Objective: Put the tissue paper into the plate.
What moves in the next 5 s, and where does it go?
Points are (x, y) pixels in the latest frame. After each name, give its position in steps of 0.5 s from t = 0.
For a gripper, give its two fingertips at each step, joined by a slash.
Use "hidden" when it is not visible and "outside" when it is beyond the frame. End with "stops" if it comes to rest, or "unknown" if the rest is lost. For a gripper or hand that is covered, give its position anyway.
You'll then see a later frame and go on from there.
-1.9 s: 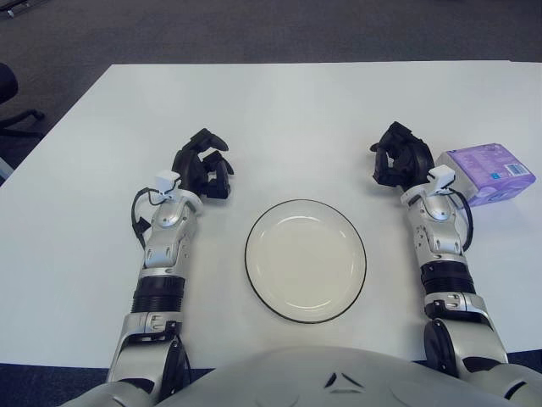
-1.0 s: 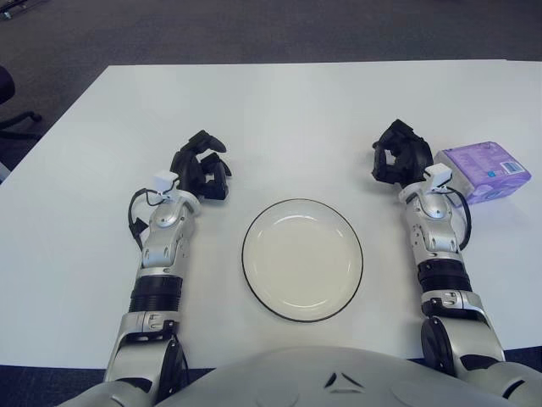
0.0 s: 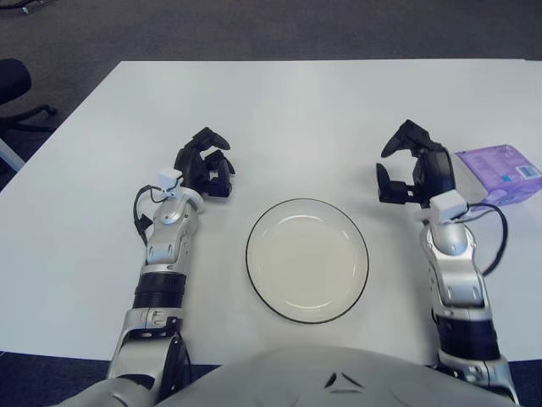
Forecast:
purple tissue pack: (494, 177) (494, 178) (494, 178) (494, 178) (494, 178) (494, 178) (494, 178) (493, 178) (493, 174) (493, 164) (493, 157)
right gripper: (379, 164)/(382, 156) (404, 171)/(414, 159) (430, 179)/(445, 163) (445, 183)/(464, 158) (460, 183)/(471, 137) (474, 197)/(473, 134) (490, 212)/(475, 134) (503, 225)/(478, 141) (502, 228)/(478, 148) (493, 220)/(476, 144) (488, 215)/(474, 141)

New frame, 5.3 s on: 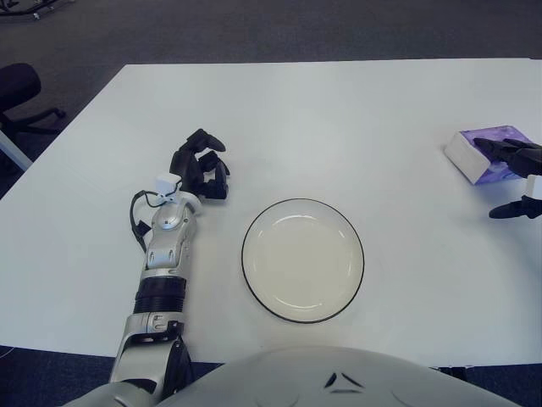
purple tissue pack: (492, 155) (482, 154) (452, 156) (427, 159) (415, 162) (413, 163) (413, 163) (413, 163) (412, 161) (408, 156) (404, 152)
right gripper: (489, 215)/(473, 140) (479, 212)/(464, 140) (453, 213)/(433, 143) (436, 216)/(409, 147) (430, 213)/(401, 145) (435, 188)/(412, 118) (436, 177)/(412, 110) (432, 185)/(399, 122) (427, 189)/(389, 129) (420, 190)/(381, 128) (414, 190)/(373, 128)

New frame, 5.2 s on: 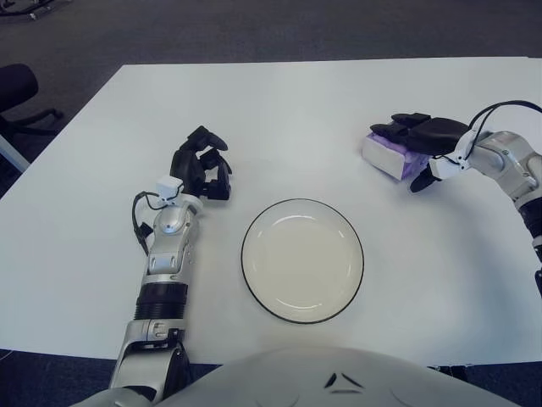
purple tissue pack: (402, 150) (406, 147) (399, 148) (390, 148) (369, 123) (343, 128) (324, 160) (312, 184) (313, 196) (309, 200) (298, 202)
left gripper: (222, 162)/(228, 149) (222, 161)/(228, 149) (221, 162)/(227, 149) (221, 162)/(227, 149) (222, 160)/(228, 148) (224, 158)/(230, 146) (225, 157)/(231, 145) (225, 155)/(230, 143) (224, 154)/(229, 141) (227, 153)/(231, 139) (229, 152)/(233, 139)
right gripper: (412, 190)/(370, 127) (405, 178)/(377, 131) (397, 178)/(373, 134) (388, 178)/(365, 134) (366, 159)/(346, 104) (348, 167)/(317, 108) (342, 194)/(292, 145) (340, 213)/(275, 173) (345, 220)/(275, 187) (342, 228)/(272, 195) (329, 234)/(259, 185)

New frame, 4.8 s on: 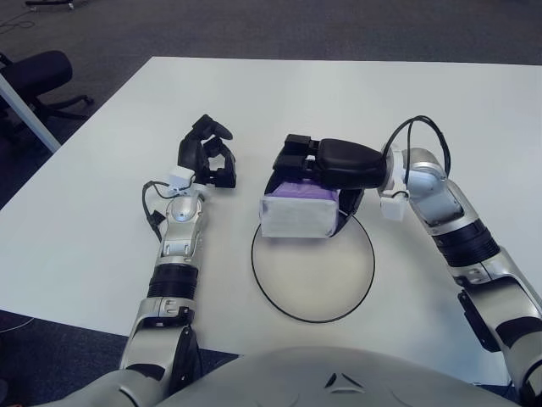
purple tissue pack: (302, 200) (291, 205) (301, 220) stops
right gripper: (332, 235)/(264, 194) (325, 233)/(252, 170) (331, 234)/(255, 165) (347, 231)/(269, 159) (363, 227)/(284, 153) (370, 192)/(312, 109) (373, 156)/(348, 81) (362, 140)/(364, 79) (373, 138)/(371, 111) (381, 138)/(377, 132) (384, 141)/(381, 137)

